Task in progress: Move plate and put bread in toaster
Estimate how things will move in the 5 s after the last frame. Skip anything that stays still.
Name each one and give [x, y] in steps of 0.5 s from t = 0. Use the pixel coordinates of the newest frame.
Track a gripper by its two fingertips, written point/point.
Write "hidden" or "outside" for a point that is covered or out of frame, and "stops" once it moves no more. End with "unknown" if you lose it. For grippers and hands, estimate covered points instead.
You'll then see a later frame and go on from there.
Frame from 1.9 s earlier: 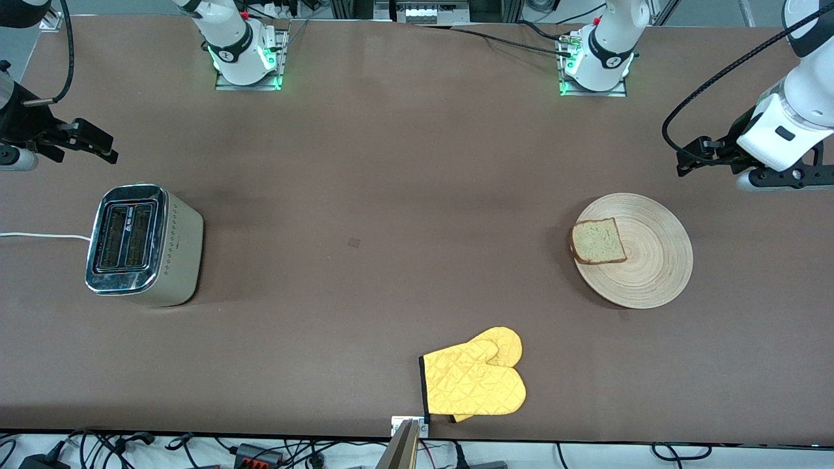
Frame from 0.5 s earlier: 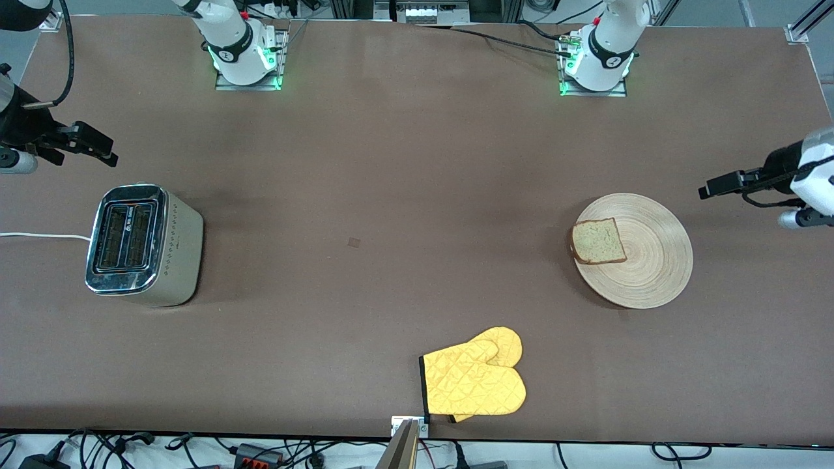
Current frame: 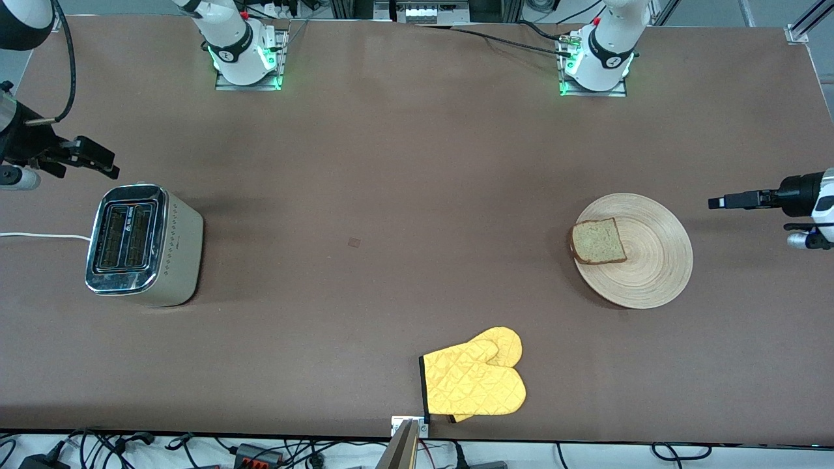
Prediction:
round wooden plate: [632, 250] [632, 250] [632, 250] [632, 250] [632, 250] [628, 249] [625, 248] [588, 248] [538, 249] [474, 246] [416, 245]
slice of bread: [598, 241] [598, 241] [598, 241] [598, 241] [598, 241] [591, 238] [585, 235] [550, 234] [504, 234] [440, 229] [381, 231]
robot's left gripper: [710, 204]/[736, 204] [702, 208]/[721, 212] [693, 219]/[707, 225] [676, 228]/[687, 234] [668, 230]/[676, 236] [666, 229]/[671, 233] [668, 229]/[669, 230] [635, 232]/[635, 233] [586, 234]/[586, 235] [524, 231]/[524, 232] [462, 231]/[463, 231]
robot's right gripper: [65, 172]/[115, 174] [67, 184]/[116, 185] [70, 185]/[119, 185] [71, 185]/[120, 185] [71, 186]/[120, 186] [73, 188]/[122, 189] [75, 190]/[123, 191] stops

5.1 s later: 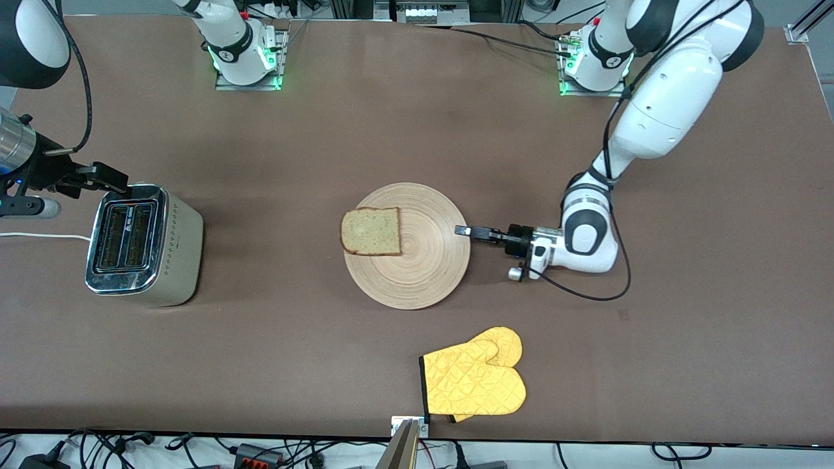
round wooden plate: [407, 245] [379, 237] [373, 234] stops
slice of bread: [371, 232] [345, 223] [339, 222] [340, 221] [340, 220] [340, 220] [340, 220] [340, 220] [340, 220] [337, 224] [323, 230]
robot's left gripper: [454, 229]/[454, 230] [426, 223]/[428, 223] [419, 220]/[421, 221] [434, 232]/[439, 234] [493, 237]/[497, 240] [562, 236]/[570, 241] [636, 227]/[657, 234] [676, 210]/[715, 213] [653, 200]/[700, 202] [661, 193]/[707, 193] [663, 194]/[710, 194]
robot's right gripper: [80, 193]/[128, 194] [111, 200]/[158, 198] [166, 212]/[206, 208] [215, 218]/[249, 215] [254, 218]/[285, 215] [279, 219]/[305, 217] [290, 218]/[313, 216] [296, 216]/[317, 214] [304, 214]/[317, 213] [311, 214]/[312, 214] [298, 220]/[299, 220]

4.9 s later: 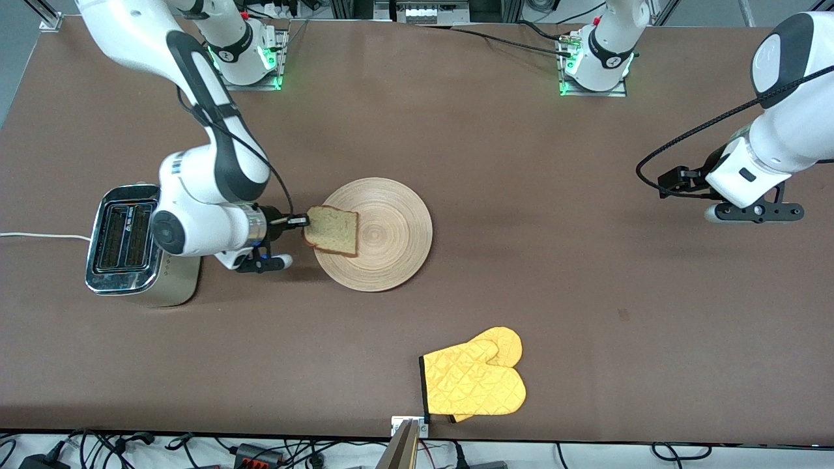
slice of bread: [332, 231] [250, 227] [167, 224] [123, 223] [111, 225] [114, 229] stops
robot's right gripper: [304, 219]/[305, 219] [210, 217]/[212, 217] [123, 206]/[125, 206] [86, 204]/[89, 204] [69, 204]/[71, 204] [78, 212]/[80, 212] [76, 209]/[78, 209] [77, 205]/[79, 206] [82, 209]/[85, 209] [84, 215]/[86, 215] [81, 216]/[84, 216]

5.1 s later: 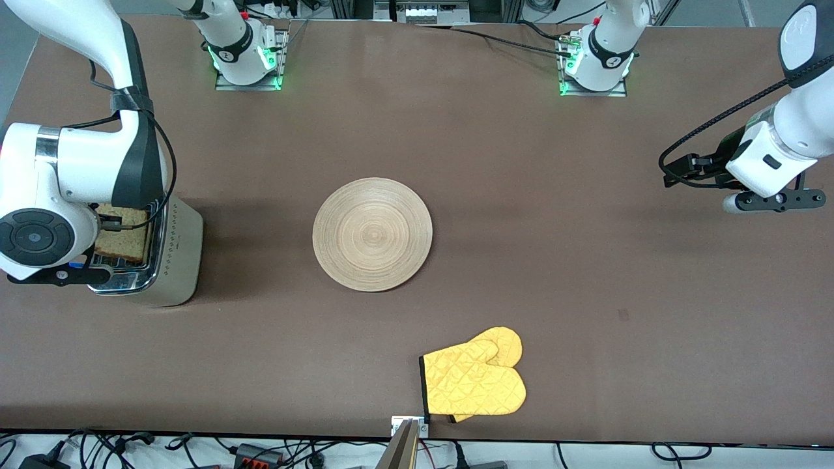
robot's right gripper: [81, 216]/[84, 216] [86, 218]/[88, 218] [95, 227]/[111, 228] [66, 218]/[122, 223] [80, 218]/[135, 222] [81, 218]/[132, 222] [46, 227]/[95, 232] [37, 218]/[89, 223] [58, 188]/[107, 190] [54, 173]/[105, 175] [55, 172]/[105, 173]

